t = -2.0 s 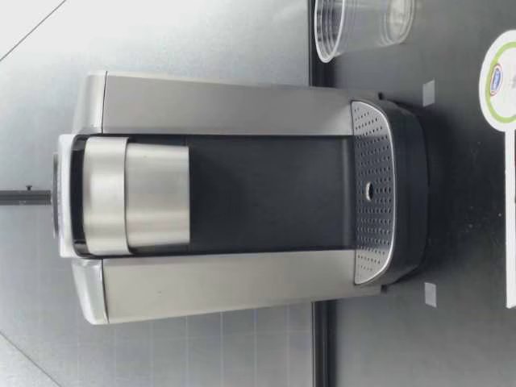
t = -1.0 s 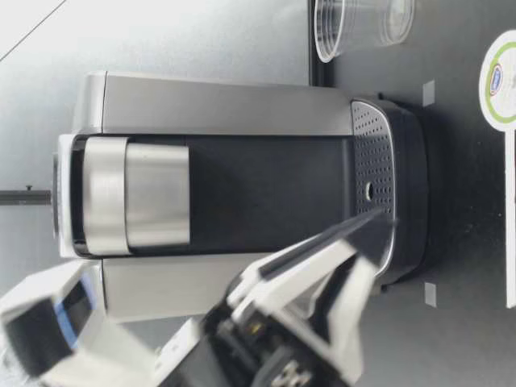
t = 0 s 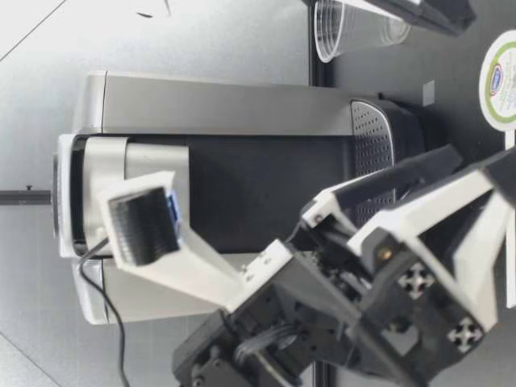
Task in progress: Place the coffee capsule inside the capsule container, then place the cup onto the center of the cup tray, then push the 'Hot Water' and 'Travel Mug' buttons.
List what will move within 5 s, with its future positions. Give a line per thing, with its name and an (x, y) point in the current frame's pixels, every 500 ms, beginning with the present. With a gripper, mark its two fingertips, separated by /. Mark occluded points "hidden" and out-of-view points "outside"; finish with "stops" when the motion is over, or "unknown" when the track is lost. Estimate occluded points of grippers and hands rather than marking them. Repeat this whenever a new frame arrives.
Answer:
white coffee capsule: (510, 82) (510, 82) (510, 82) (509, 82) (509, 83) (509, 84) (505, 102) (422, 179) (413, 186) stops
silver coffee machine lid: (92, 196) (92, 196) (92, 196) (92, 196) (92, 196) (92, 196) (92, 196) (92, 196) (92, 196) (76, 196) (60, 196)
left gripper: (456, 153)/(514, 150) (471, 128)/(514, 122) (485, 106)/(514, 99) (490, 99)/(514, 93) (490, 94)/(514, 88) (490, 90)/(514, 84) (482, 105)/(514, 103) (382, 179)/(427, 187) (373, 187)/(418, 194) stops
right gripper: (460, 31)/(472, 19) (475, 29)/(489, 17) (489, 29)/(504, 16) (496, 38)/(511, 23) (491, 41)/(505, 28) (485, 44)/(499, 32) (369, 51)/(384, 44) (126, 114)/(132, 114) (117, 163)/(123, 162) (58, 163)/(62, 161) (0, 163)/(1, 160)

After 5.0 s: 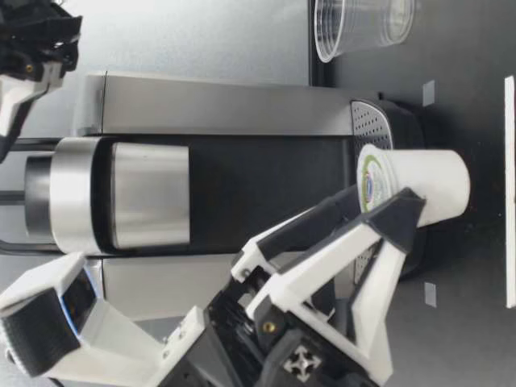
white coffee capsule: (413, 186) (407, 185) (248, 167) (96, 185) (16, 194) (42, 191) (57, 191) (61, 191) (70, 192) (81, 193) (89, 194)
silver coffee machine lid: (60, 196) (34, 196) (24, 196) stops
left gripper: (373, 187)/(418, 194) (368, 186)/(411, 194) (208, 172)/(242, 179) (78, 190)/(91, 206) (5, 198)/(16, 218) (19, 188)/(55, 206) (28, 182)/(77, 199) (33, 180)/(84, 198) (43, 201)/(83, 219) (56, 238)/(81, 255) (78, 271)/(91, 292)
right gripper: (0, 163)/(1, 160) (0, 157)/(6, 155) (10, 155)/(16, 153) outside outside outside outside outside outside outside (26, 138)/(32, 135)

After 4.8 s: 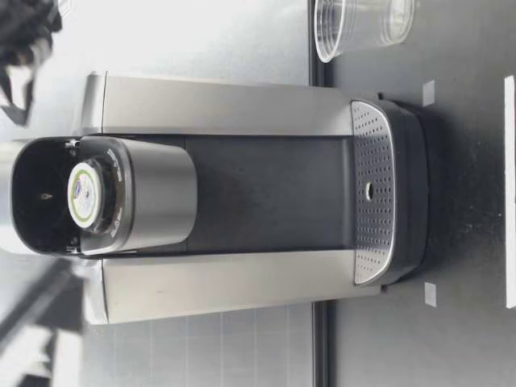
clear plastic cup: (361, 18) (361, 18) (361, 18) (361, 18) (361, 18) (361, 18) (361, 18) (361, 18) (361, 17) (350, 23) (324, 67)
silver coffee machine lid: (24, 196) (26, 196) (49, 196) (77, 196) (90, 196) stops
left gripper: (64, 263)/(79, 279) (94, 283)/(104, 311) (91, 287)/(99, 315) (93, 288)/(99, 315) (99, 289)/(104, 316) (119, 291)/(125, 319) (145, 283)/(156, 312) (162, 279)/(176, 308) (163, 279)/(177, 308) (166, 280)/(179, 309) (167, 281)/(182, 310)
right gripper: (19, 125)/(25, 123) (29, 156)/(37, 153) (16, 156)/(24, 153) (19, 154)/(26, 151) (31, 158)/(39, 156) outside outside outside outside outside (290, 22)/(298, 21)

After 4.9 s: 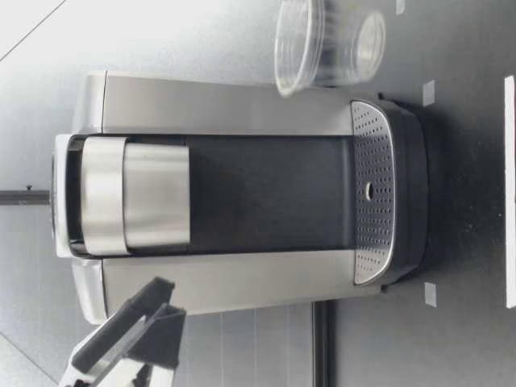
clear plastic cup: (327, 44) (317, 126) (318, 167) (321, 181) (324, 189) (328, 185) stops
left gripper: (166, 281)/(181, 310) (169, 281)/(185, 311) (178, 285)/(194, 317) (184, 290)/(202, 322) (190, 294)/(209, 327) (190, 294)/(207, 327) (206, 304)/(219, 335) (205, 309)/(210, 327) (157, 304)/(165, 308) (126, 304)/(136, 308) (107, 304)/(118, 307)
right gripper: (293, 0)/(302, 0) (281, 78)/(289, 74) (284, 123)/(291, 119) (287, 139)/(295, 133) (290, 147)/(298, 141) (283, 151)/(302, 136) (279, 102)/(297, 88) (283, 80)/(293, 74) (212, 73)/(221, 68) (163, 70)/(173, 65) (133, 68)/(144, 64)

